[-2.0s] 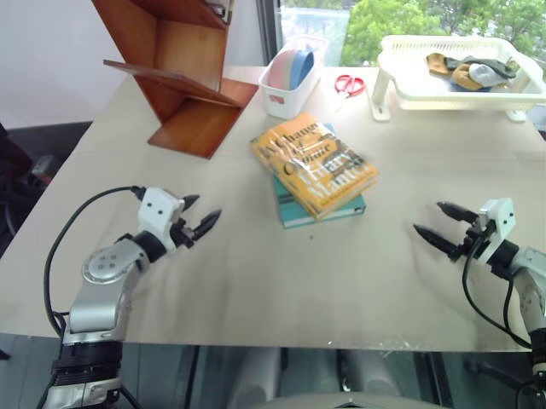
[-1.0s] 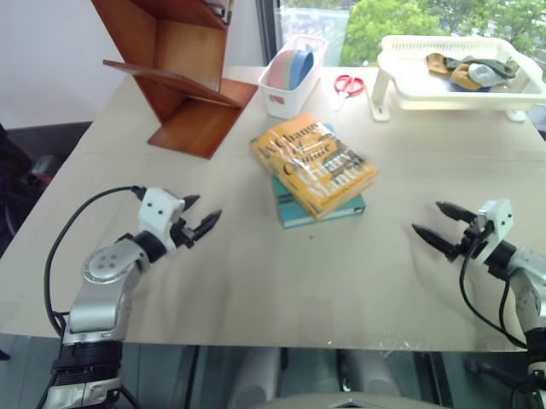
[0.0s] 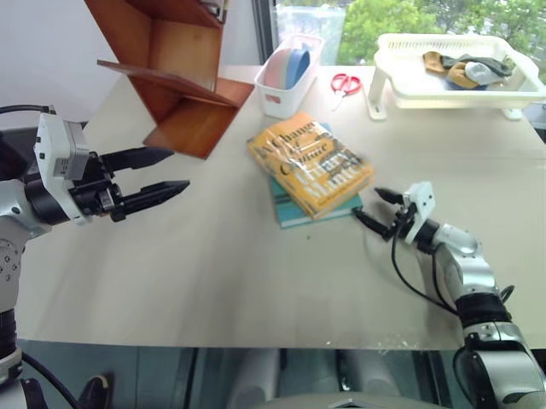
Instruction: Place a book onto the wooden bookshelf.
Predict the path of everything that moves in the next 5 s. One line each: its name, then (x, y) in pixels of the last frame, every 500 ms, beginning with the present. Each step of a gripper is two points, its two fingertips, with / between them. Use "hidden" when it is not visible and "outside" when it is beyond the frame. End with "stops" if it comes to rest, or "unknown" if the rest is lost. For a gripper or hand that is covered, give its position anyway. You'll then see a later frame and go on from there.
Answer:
yellow book: (311, 164) (306, 159) (313, 156) (316, 153) (314, 152) (304, 149) (282, 153) (267, 167) (260, 174) (255, 177) (240, 188)
teal book: (310, 174) (306, 170) (313, 169) (316, 168) (314, 168) (313, 168) (307, 171) (291, 185) (281, 193) (276, 197) (260, 214)
left gripper: (174, 152)/(190, 182) (177, 153)/(193, 183) (182, 155)/(198, 184) (187, 158)/(202, 187) (187, 158)/(201, 187) (185, 158)/(200, 187) (184, 160)/(199, 188) (180, 160)/(196, 188) (171, 164)/(187, 191) (153, 176)/(169, 200) (133, 186)/(150, 208)
right gripper: (352, 209)/(375, 188) (353, 197)/(381, 176) (376, 187)/(409, 174) (390, 179)/(426, 171) (366, 174)/(393, 164) (355, 166)/(381, 160) (331, 184)/(357, 171) (328, 213)/(346, 191) (323, 216)/(337, 193) (315, 203)/(327, 181) (308, 236)/(310, 205)

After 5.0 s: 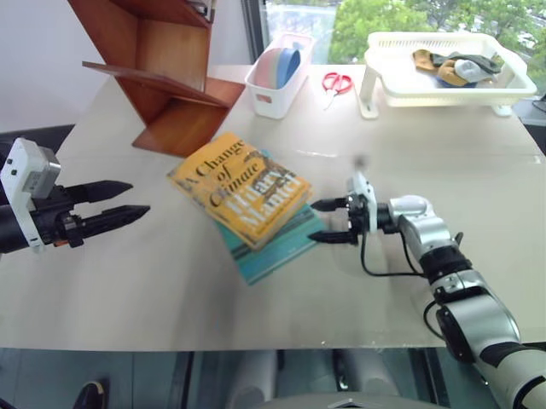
yellow book: (240, 188) (235, 187) (227, 191) (223, 199) (229, 194) (236, 189) (240, 189) (243, 198) (245, 206) (247, 209) (247, 200)
teal book: (260, 214) (258, 212) (257, 212) (258, 211) (261, 210) (263, 210) (264, 212) (266, 219) (267, 226) stops
left gripper: (133, 186)/(150, 208) (88, 191)/(106, 215) (77, 207)/(94, 232) (102, 206)/(119, 227) (143, 204)/(153, 217) (187, 195)/(188, 210) (205, 193)/(203, 209) (205, 202)/(205, 217) (205, 211)/(207, 225) (209, 222)/(211, 233) (212, 226)/(210, 231)
right gripper: (308, 236)/(310, 205) (304, 173)/(317, 150) (270, 204)/(276, 175) (280, 229)/(279, 192) (349, 220)/(349, 178) (420, 218)/(418, 170) (449, 213)/(448, 165) (448, 210)/(449, 163) (447, 206)/(449, 160) stops

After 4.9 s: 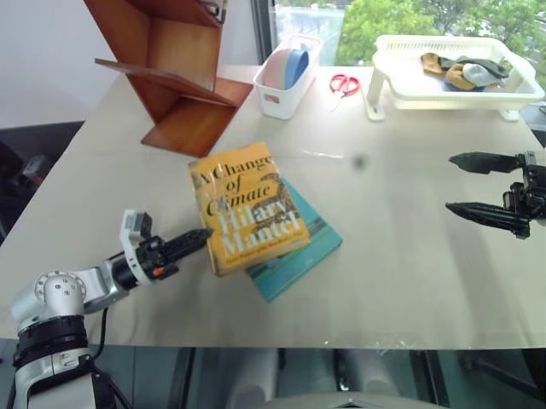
yellow book: (249, 207) (238, 173) (245, 76) (241, 28) (191, 29) (161, 39) (159, 51) (161, 58) (169, 61) (169, 63) (166, 59)
left gripper: (213, 231)/(212, 236) (205, 207)/(203, 213) (202, 107)/(199, 113) (177, 44)/(174, 35) (148, 42)/(145, 28) (136, 49)/(134, 34) (124, 65)/(125, 39) (144, 92)/(119, 47) (230, 132)/(193, 95) (266, 113)/(231, 91) (242, 91)/(200, 77)
right gripper: (445, 204)/(449, 159) (447, 204)/(451, 159) (485, 157)/(479, 118) (532, 142)/(522, 91) (542, 139)/(531, 87) (543, 139)/(532, 89) (543, 139)/(533, 91) (544, 141)/(534, 94) (544, 146)/(540, 101) (542, 144)/(535, 104) (541, 143)/(533, 105)

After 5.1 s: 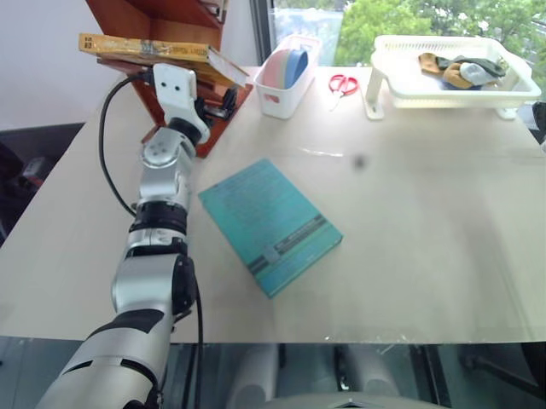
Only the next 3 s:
yellow book: (165, 58) (166, 61) (166, 60) (154, 58) stops
left gripper: (235, 87)/(191, 75) (245, 106)/(204, 91) (282, 106)/(247, 90) (264, 83)/(225, 74) (258, 91)/(217, 81) (245, 138)/(202, 126) (224, 198)/(192, 187)
right gripper: (541, 143)/(532, 105) (541, 143)/(533, 105) (542, 143)/(533, 106) (540, 143)/(533, 105) (541, 147)/(532, 109) (533, 165)/(515, 129) (496, 182)/(482, 155)

